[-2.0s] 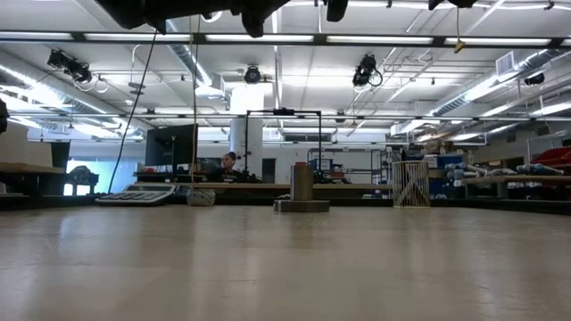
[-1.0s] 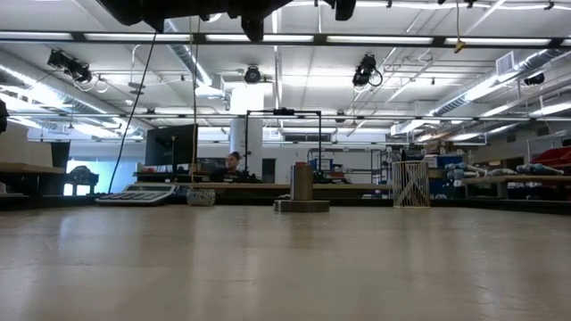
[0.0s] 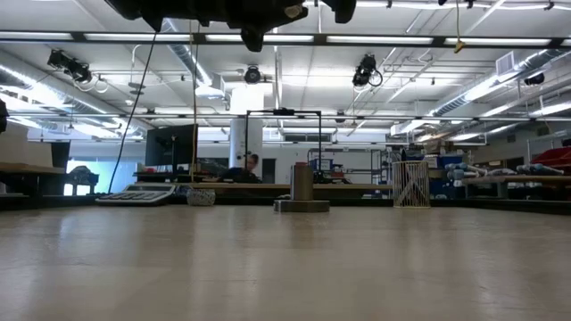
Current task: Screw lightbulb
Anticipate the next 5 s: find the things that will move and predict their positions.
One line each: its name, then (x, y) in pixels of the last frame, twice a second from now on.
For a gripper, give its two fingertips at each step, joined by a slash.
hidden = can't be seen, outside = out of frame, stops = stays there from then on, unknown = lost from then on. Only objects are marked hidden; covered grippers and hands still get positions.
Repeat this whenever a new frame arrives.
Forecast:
white light bulb: (294, 2) (297, 2) (298, 1) (299, 0) (299, 0) hidden hidden hidden hidden (302, 0) (292, 16)
robot's left gripper: (305, 13)/(305, 4) (307, 12)/(306, 2) outside (312, 3)/outside (312, 5)/outside outside outside outside outside (316, 3)/outside (304, 41)/(304, 32)

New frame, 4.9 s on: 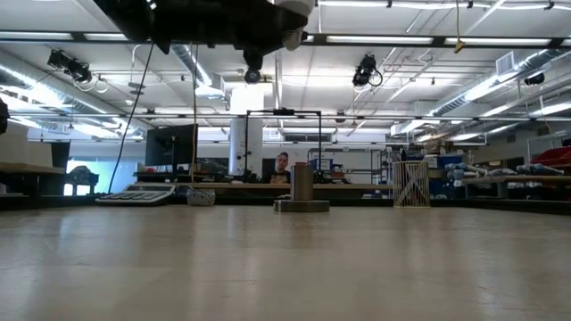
white light bulb: (294, 12) (285, 31) (283, 28) (277, 45) (260, 72) (263, 107) (273, 127) (273, 139) stops
metal lamp socket with round base: (302, 191) (302, 191) (302, 191) (296, 190) (272, 188) (271, 190) stops
robot's left gripper: (306, 33)/(306, 23) (296, 51)/(297, 43) (294, 50)/(295, 42) (292, 65)/(292, 58) (268, 90)/(269, 83) (276, 122)/(279, 117) (287, 145)/(293, 142) (276, 155)/(282, 153) (277, 157)/(283, 155) stops
robot's right gripper: outside (320, 42)/(320, 42) (313, 135)/(314, 135) (300, 175)/(301, 175) (280, 163)/(280, 163) (281, 136)/(281, 136) (294, 99)/(294, 99) (296, 102)/(296, 102) (285, 61)/(285, 62) (265, 106)/(265, 106) (261, 120)/(261, 120)

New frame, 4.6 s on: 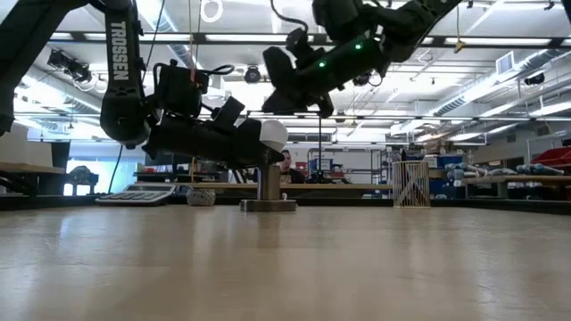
white light bulb: (272, 141) (271, 140) (269, 140) (266, 142) (263, 143) (261, 140) (262, 138) (271, 143) (290, 159) (354, 187) (376, 194)
metal lamp socket with round base: (269, 191) (269, 191) (269, 191) (261, 191) (254, 191) (256, 190) (258, 190) (261, 189) (266, 191) stops
robot's left gripper: (276, 158)/(283, 157) (276, 160)/(283, 158) (277, 160)/(288, 156) (276, 158)/(286, 155) (263, 155)/(272, 151) (265, 152)/(274, 149) (265, 152)/(275, 148) (263, 145)/(272, 141) (260, 156)/(268, 153) (253, 174)/(260, 173) (256, 173)/(261, 171)
robot's right gripper: (264, 109)/(264, 109) (259, 119)/(259, 119) (256, 119)/(256, 119) (260, 120)/(260, 120) (259, 120)/(259, 120) (253, 112)/(253, 112) (252, 111)/(252, 111) (249, 103)/(249, 103) (256, 103)/(256, 103) (293, 124)/(293, 124) (356, 163)/(356, 162)

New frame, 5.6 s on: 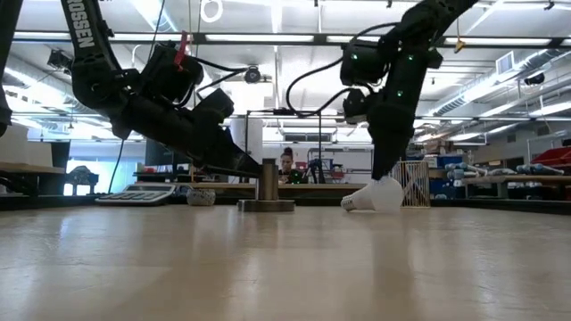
white light bulb: (377, 194) (373, 196) (372, 196) (358, 186) (351, 182) (349, 180) (348, 161) (345, 116) (343, 71) (335, 18) (328, 29)
robot's left gripper: (261, 172)/(264, 168) (262, 171)/(265, 166) (288, 156)/(288, 154) (320, 163)/(317, 163) (333, 172)/(330, 173) (333, 182)/(328, 185) (332, 183)/(329, 186) (330, 181)/(327, 184) (334, 101)/(334, 100) (326, 34)/(326, 27) (327, 51)/(327, 45)
robot's right gripper: (374, 179)/(377, 181) (368, 191)/(371, 193) (371, 186)/(368, 193) (361, 176)/(353, 185) (354, 169)/(346, 180) (351, 165)/(343, 177) (351, 163)/(342, 176) (334, 95)/(324, 115) (363, 37)/(360, 47) (368, 33)/(368, 34) (347, 22)/(347, 22)

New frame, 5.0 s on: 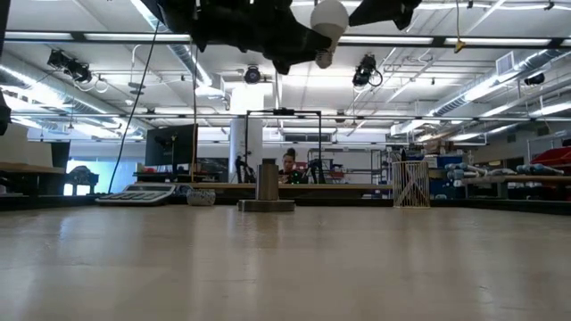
white light bulb: (328, 29) (316, 44) (290, 65) (264, 102) (269, 129) (277, 142) (284, 137) stops
metal lamp socket with round base: (267, 191) (267, 191) (267, 191) (267, 191) (268, 191) (275, 191) (283, 191) stops
robot's left gripper: (327, 51)/(327, 45) (315, 62)/(316, 57) (292, 82)/(293, 76) (266, 117)/(269, 112) (270, 144)/(273, 140) (278, 160)/(282, 156) (285, 158)/(289, 154) stops
robot's right gripper: (347, 22)/(347, 22) (349, 25)/(349, 25) (353, 54)/(353, 54) (343, 56)/(343, 56) (341, 59)/(341, 59) (341, 59)/(341, 59) (340, 53)/(340, 53) (307, 56)/(307, 56) (278, 107)/(278, 107) (277, 111)/(277, 111) (274, 111)/(274, 112)

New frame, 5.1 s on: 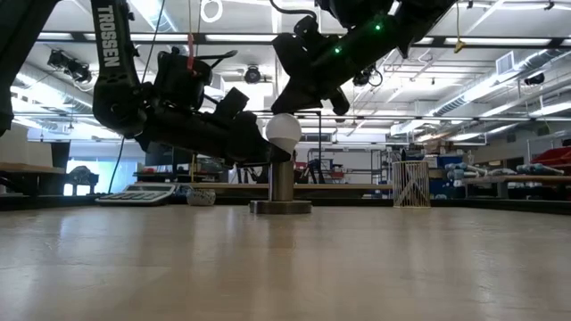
white light bulb: (283, 137) (281, 137) (276, 136) (329, 171) (396, 192) (404, 192) (390, 178) (377, 164) (365, 152) (359, 143) (355, 137)
robot's left gripper: (282, 160)/(290, 157) (283, 159)/(291, 156) (284, 159)/(291, 156) (284, 158)/(291, 155) (284, 160)/(290, 157) (284, 160)/(290, 157) (284, 160)/(290, 157) (285, 147)/(290, 143) (309, 129)/(311, 120) (323, 129)/(324, 121) (326, 122)/(327, 112)
robot's right gripper: (275, 112)/(275, 112) (271, 112)/(271, 112) (264, 124)/(264, 124) (274, 129)/(274, 129) (333, 144)/(334, 144) (377, 172)/(376, 174) (393, 214)/(394, 212) (380, 195)/(380, 196) (329, 147)/(329, 151) (323, 136)/(322, 142) (324, 137)/(322, 142)

